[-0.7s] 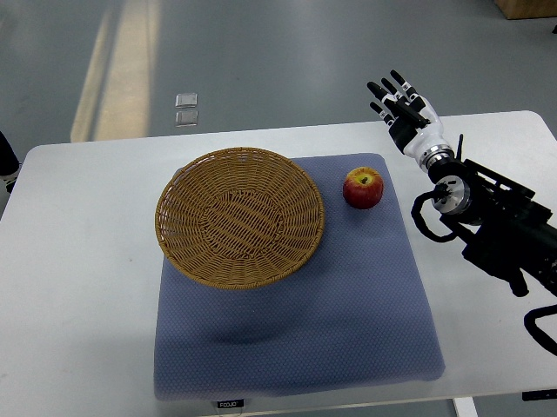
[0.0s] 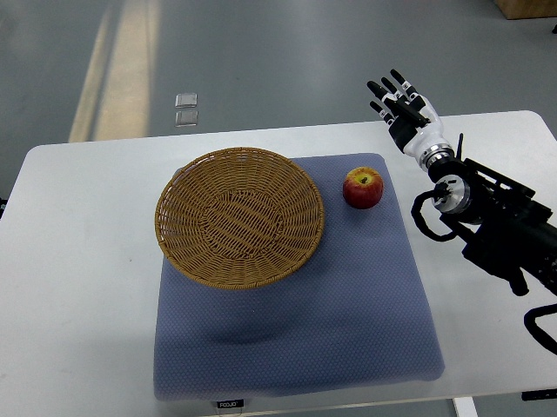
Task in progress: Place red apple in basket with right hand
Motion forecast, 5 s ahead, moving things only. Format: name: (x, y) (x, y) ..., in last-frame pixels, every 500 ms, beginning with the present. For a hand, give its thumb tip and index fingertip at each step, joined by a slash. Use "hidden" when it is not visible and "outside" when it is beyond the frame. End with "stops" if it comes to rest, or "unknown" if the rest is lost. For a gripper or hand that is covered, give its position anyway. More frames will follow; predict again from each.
red apple: (363, 188) (363, 188) (363, 188) (363, 188) (363, 188) (363, 188) (363, 188) (362, 185) (356, 171) (323, 127) (255, 169)
white and black robot hand: (370, 83)/(393, 71) (369, 77)/(393, 64) (361, 76)/(381, 54) (338, 89)/(347, 38) (350, 152)/(330, 100) (367, 206)/(324, 162) (367, 208)/(326, 168) (366, 206)/(330, 173) (358, 190)/(332, 166) (325, 150)/(297, 123) (261, 191)/(229, 167)

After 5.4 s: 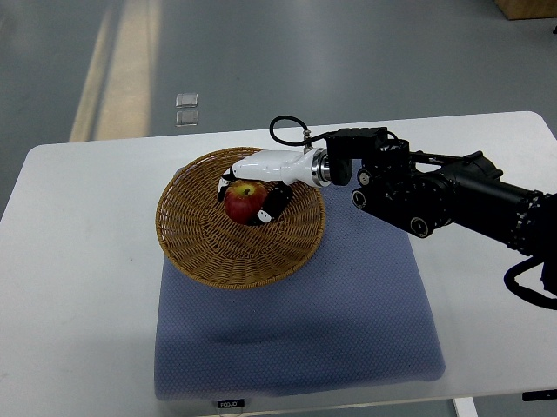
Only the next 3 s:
red apple: (245, 202) (235, 213) stops
white and black robot hand: (251, 222)/(219, 200) (247, 227)/(201, 188) (250, 192)/(204, 141) (262, 112)/(247, 47) (335, 66)/(354, 23) (375, 84)/(398, 64) (378, 95)/(401, 77)

